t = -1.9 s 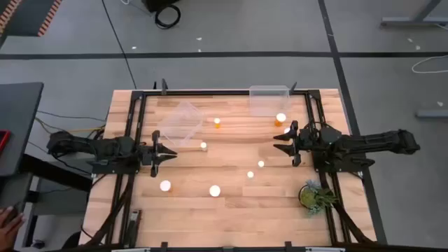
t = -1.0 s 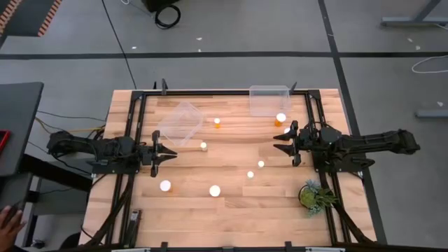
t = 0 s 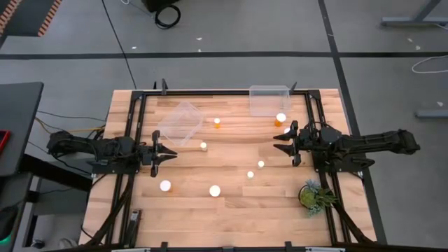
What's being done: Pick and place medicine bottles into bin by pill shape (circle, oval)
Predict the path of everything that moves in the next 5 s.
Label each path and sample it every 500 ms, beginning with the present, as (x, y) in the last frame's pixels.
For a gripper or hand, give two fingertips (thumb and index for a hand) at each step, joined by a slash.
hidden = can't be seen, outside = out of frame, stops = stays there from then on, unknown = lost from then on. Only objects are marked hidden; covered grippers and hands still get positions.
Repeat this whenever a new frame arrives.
robot's right gripper: (273, 145)/(273, 138) (273, 145)/(273, 138) (273, 145)/(273, 138) (273, 145)/(273, 138) (273, 145)/(273, 138) (273, 145)/(273, 138) (273, 145)/(273, 138) (273, 145)/(273, 138) (273, 145)/(273, 138) (273, 138)/(274, 131) (273, 134)/(274, 128)

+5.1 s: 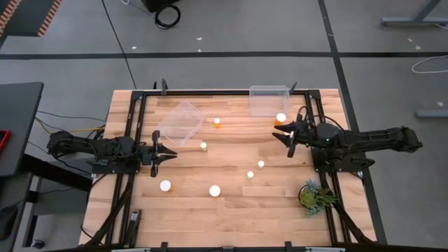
robot's right gripper: (272, 133)/(274, 127) (264, 140)/(266, 134) (257, 150)/(259, 142) (254, 158)/(254, 149) (257, 169)/(255, 158) (260, 172)/(257, 159) stops

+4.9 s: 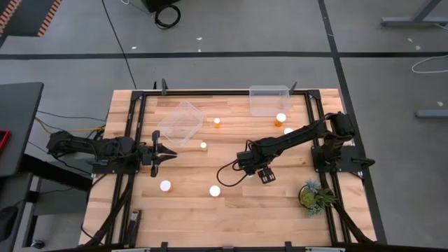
robot's right gripper: (262, 172)/(258, 161) (261, 170)/(258, 162) (261, 169)/(259, 164) (263, 163)/(261, 158) (261, 146)/(259, 141) (264, 123)/(263, 118) (268, 111)/(268, 106) (272, 101)/(273, 96) (264, 97)/(266, 93) (262, 101)/(264, 97) (258, 102)/(259, 98)

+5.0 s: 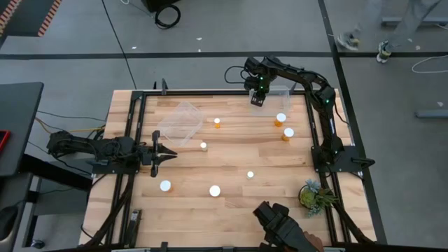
hand on the right: (286, 247)/(305, 232) (286, 247)/(305, 232) (285, 248)/(305, 232) (277, 245)/(293, 229) (270, 241)/(281, 225) outside outside outside outside outside outside
robot's right gripper: (258, 102)/(259, 98) (257, 102)/(259, 98) (257, 103)/(259, 97) (255, 98)/(259, 90) (249, 96)/(251, 87) (233, 105)/(234, 95) (220, 120)/(220, 110) (207, 123)/(206, 113) (212, 124)/(212, 115) (213, 125)/(213, 116) (216, 126)/(216, 117)

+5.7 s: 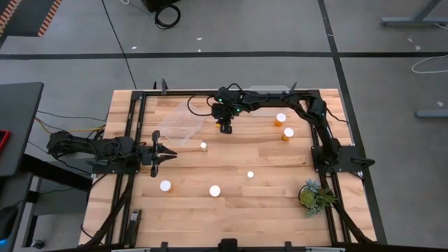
small orange medicine bottle: (218, 123) (234, 109) (250, 95) hidden hidden hidden hidden hidden (277, 97) hidden (277, 97)
robot's right gripper: (217, 123)/(217, 118) (225, 113)/(226, 107) (246, 96)/(248, 91) (270, 90)/(273, 86) (273, 96)/(277, 93) (273, 97)/(277, 94) (273, 97)/(279, 92) (272, 94)/(278, 89) (265, 93)/(270, 87) (252, 103)/(257, 95) (231, 125)/(233, 116)

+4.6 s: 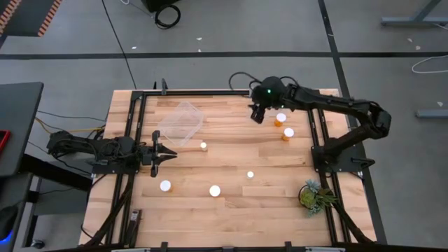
robot's right gripper: (248, 107)/(252, 99) (229, 130)/(230, 121) (210, 147)/(210, 137) (198, 154)/(197, 144) (199, 157)/(198, 148) (200, 156)/(199, 147) (201, 154)/(200, 145) (203, 150)/(202, 141) stops

